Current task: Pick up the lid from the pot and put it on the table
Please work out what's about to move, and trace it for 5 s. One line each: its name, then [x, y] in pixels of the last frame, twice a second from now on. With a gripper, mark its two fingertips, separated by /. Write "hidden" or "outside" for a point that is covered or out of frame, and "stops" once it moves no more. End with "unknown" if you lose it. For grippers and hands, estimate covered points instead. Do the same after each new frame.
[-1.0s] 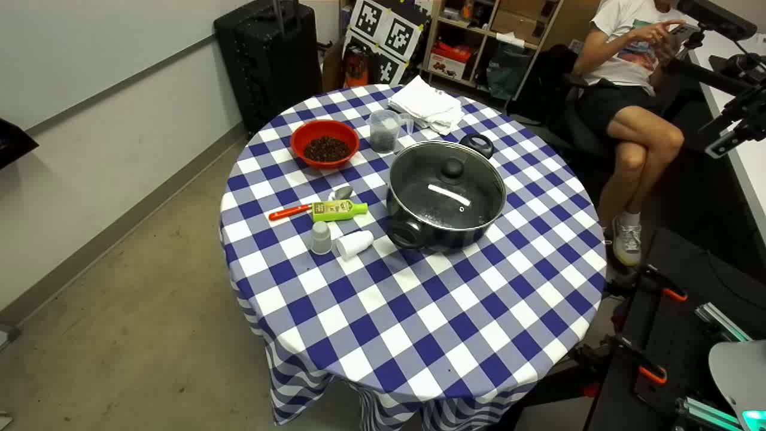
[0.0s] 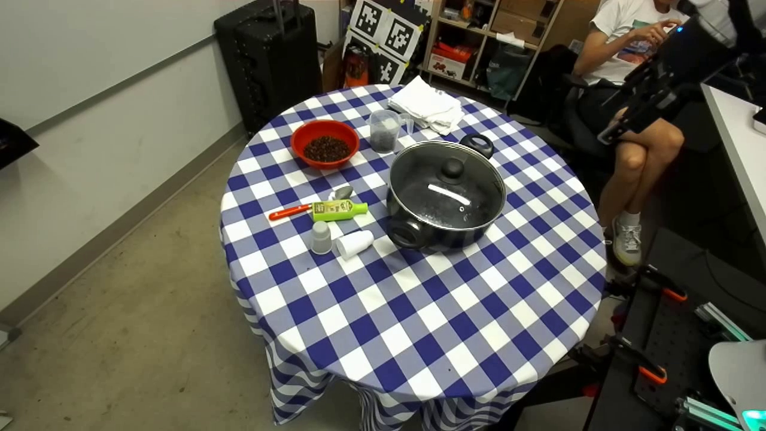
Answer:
glass pot lid with black knob: [446, 184] [446, 184] [446, 184] [446, 184] [446, 184] [446, 184] [446, 184] [446, 182] [446, 180] [477, 148] [553, 126]
gripper: [606, 110]/[604, 139] [533, 110]/[526, 138] [487, 116]/[482, 146] [472, 134]/[474, 166] [464, 144]/[468, 175] [456, 153]/[461, 184] [450, 152]/[454, 182] [450, 159]/[452, 180] [450, 157]/[452, 173] [477, 126]/[480, 141] [563, 100]/[565, 113]

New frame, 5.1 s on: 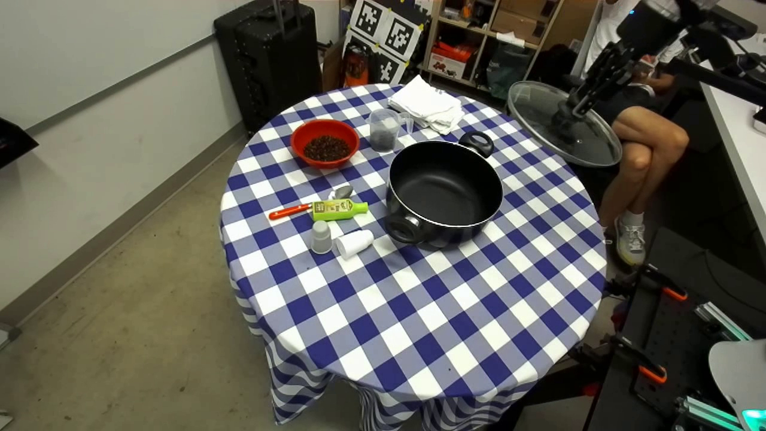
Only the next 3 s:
glass pot lid with black knob: [565, 123] [583, 146] [561, 169] [538, 177] [531, 179] stops
gripper: [574, 103]/[575, 114] [598, 129]/[596, 139] [569, 155]/[564, 164] [543, 162]/[537, 171] [540, 164]/[534, 172] [540, 162]/[533, 171] [541, 153]/[535, 171]

